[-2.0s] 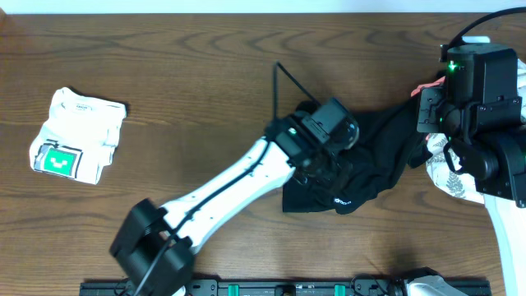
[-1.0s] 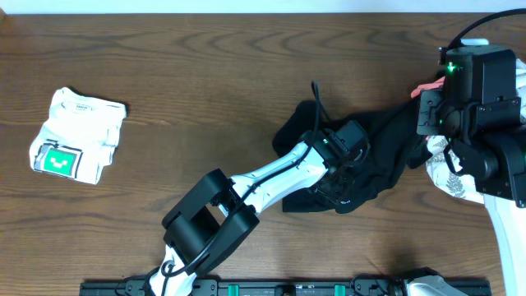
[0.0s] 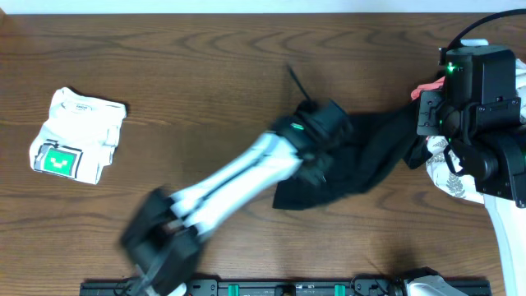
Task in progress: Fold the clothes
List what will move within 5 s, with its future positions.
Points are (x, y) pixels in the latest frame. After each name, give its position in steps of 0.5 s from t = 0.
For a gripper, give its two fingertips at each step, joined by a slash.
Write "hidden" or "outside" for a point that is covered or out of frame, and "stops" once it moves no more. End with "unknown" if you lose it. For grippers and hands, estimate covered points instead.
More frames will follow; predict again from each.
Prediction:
black t-shirt: (350, 153) (316, 118) (292, 128) (300, 135) (287, 89) (306, 35) (298, 112) (300, 129) (297, 139) (295, 142) (300, 135)
robot's left gripper: (323, 165)/(323, 165) (210, 78)/(211, 79) (175, 73)/(176, 73) (165, 69)/(166, 69) outside outside (197, 106)/(198, 105) (198, 128)/(199, 127) (200, 162)/(201, 162) (202, 176)/(203, 176) (203, 136)/(204, 136)
robot's right gripper: (442, 97)/(442, 97) (442, 95)/(442, 95) (457, 92)/(457, 92) (459, 87)/(459, 87) (408, 32)/(408, 32) (455, 30)/(455, 30) (436, 118)/(437, 118) (409, 166)/(409, 166) (400, 199)/(400, 199) (378, 203)/(378, 203) (401, 170)/(401, 170)

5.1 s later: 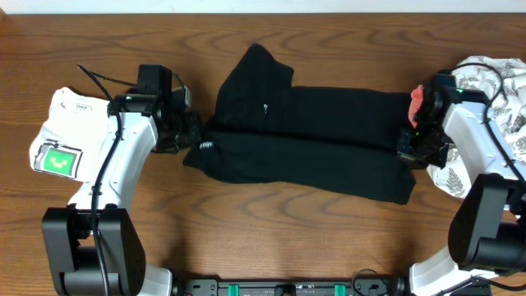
black t-shirt: (301, 134) (300, 135) (300, 135) (300, 135) (300, 135) (296, 138) (289, 142) (286, 142) stops
robot's left gripper: (203, 127)/(203, 127) (196, 130)/(211, 127) (187, 120)/(210, 116) (226, 121)/(226, 121) (237, 142)/(238, 142) (233, 157)/(233, 157) (215, 163)/(215, 163) (209, 125)/(213, 124) (227, 117)/(232, 118) (216, 118)/(222, 119) (188, 109)/(196, 109)
robot's right gripper: (406, 166)/(406, 166) (407, 162)/(413, 164) (414, 160)/(421, 162) (377, 148)/(377, 148) (370, 174)/(370, 174) (371, 178)/(371, 178) (371, 178)/(371, 178) (372, 152)/(373, 152) stops

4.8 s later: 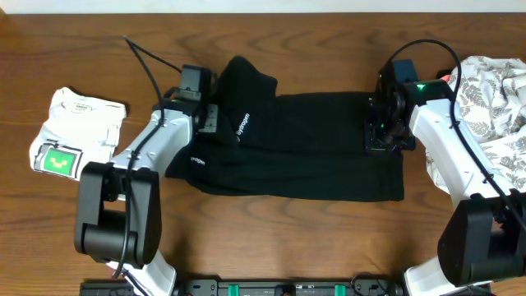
robot's left gripper: (200, 106)/(208, 107) (185, 116)/(193, 117) (169, 62)/(197, 61) (198, 18)/(227, 20) (217, 62)/(241, 63) (225, 72)/(233, 73) (225, 70)/(226, 70) (220, 52)/(221, 52) (221, 52)/(222, 52) (221, 53)/(221, 53) (221, 58)/(221, 58)
robot's right gripper: (374, 149)/(374, 149) (375, 148)/(375, 148) (371, 98)/(394, 100) (385, 81)/(412, 86) (371, 83)/(401, 89) (371, 86)/(397, 91) (374, 78)/(401, 83) (374, 78)/(399, 83) (374, 84)/(397, 88) (384, 89)/(384, 89) (388, 89)/(388, 89)

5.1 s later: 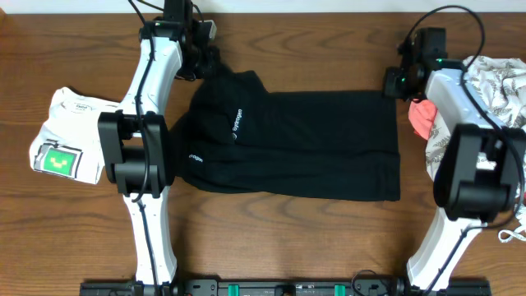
black t-shirt: (279, 138) (279, 141) (279, 146) (279, 150) (277, 157) stops
robot's left gripper: (220, 59)/(221, 60) (216, 58)/(217, 58) (206, 76)/(207, 76) (190, 92)/(191, 92) (191, 113)/(192, 113) (184, 126)/(199, 124) (191, 95)/(206, 93) (209, 73)/(230, 73) (213, 87)/(234, 86) (220, 99)/(229, 98) (225, 96)/(226, 96)
robot's right gripper: (391, 87)/(391, 87) (395, 99)/(395, 99) (406, 103)/(406, 103) (410, 112)/(410, 112) (408, 130)/(408, 130) (403, 148)/(406, 149) (390, 132)/(394, 133) (357, 141)/(363, 142) (355, 153)/(360, 153) stops

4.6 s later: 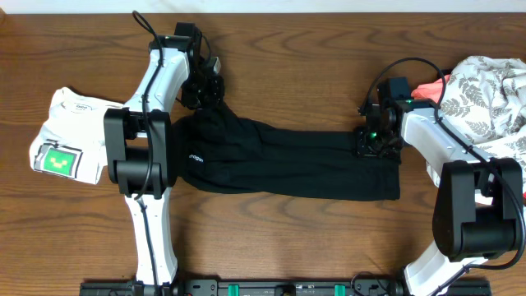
robot's left gripper: (224, 98)/(226, 98) (224, 93)/(224, 93) (216, 111)/(220, 111) (214, 92)/(229, 93) (215, 79)/(234, 82) (226, 101)/(231, 102) (221, 108)/(222, 108) (215, 127)/(215, 127) (205, 165)/(215, 166) (205, 137)/(206, 137) (243, 105)/(244, 105)

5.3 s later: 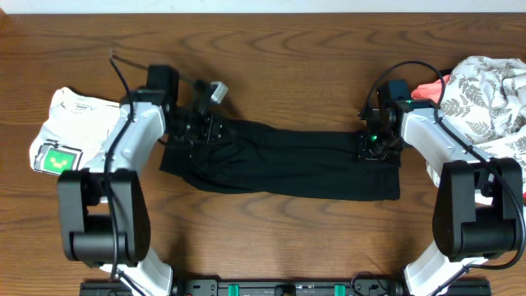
black t-shirt: (277, 160) (275, 160) (261, 162) stops
robot's left gripper: (242, 126)/(243, 126) (242, 148)/(242, 148) (224, 149)/(224, 149) (224, 149)/(224, 149) (224, 149)/(224, 149) (224, 149)/(224, 149) (219, 132)/(221, 132) (174, 118)/(181, 117) (154, 132)/(165, 128) (153, 142)/(168, 137) (168, 141)/(169, 141)
robot's right gripper: (356, 158)/(362, 159) (356, 160)/(362, 161) (357, 160)/(363, 160) (374, 140)/(392, 144) (369, 159)/(393, 168) (358, 171)/(378, 180) (382, 169)/(407, 181) (361, 133)/(387, 137) (341, 156)/(366, 158) stops

